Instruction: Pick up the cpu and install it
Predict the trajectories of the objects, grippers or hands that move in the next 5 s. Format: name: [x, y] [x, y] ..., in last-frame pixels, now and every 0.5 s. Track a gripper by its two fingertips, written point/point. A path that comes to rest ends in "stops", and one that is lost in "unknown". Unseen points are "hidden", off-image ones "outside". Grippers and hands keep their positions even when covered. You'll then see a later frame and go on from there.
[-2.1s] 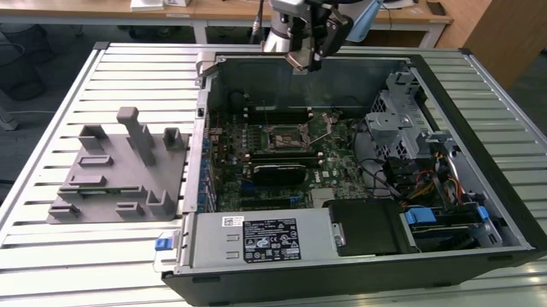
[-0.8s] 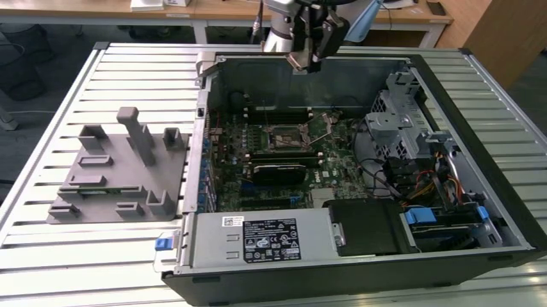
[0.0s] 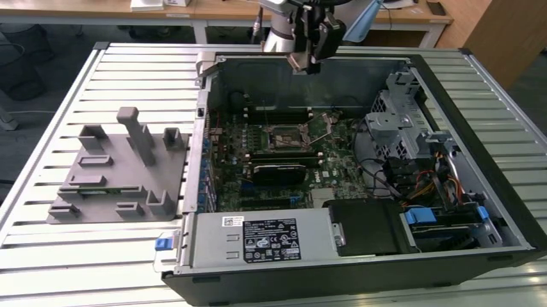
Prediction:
silver square CPU: [302, 61] [302, 62] [301, 63] [301, 65] [301, 66] [300, 70] [300, 73] [299, 76] stops
gripper: [311, 76]/[300, 59] [310, 77]/[300, 60] [309, 79]/[300, 62] [308, 80]/[301, 64] [307, 82]/[301, 65] [306, 85]/[300, 68] [305, 88]/[299, 72] [304, 91]/[299, 74] stops

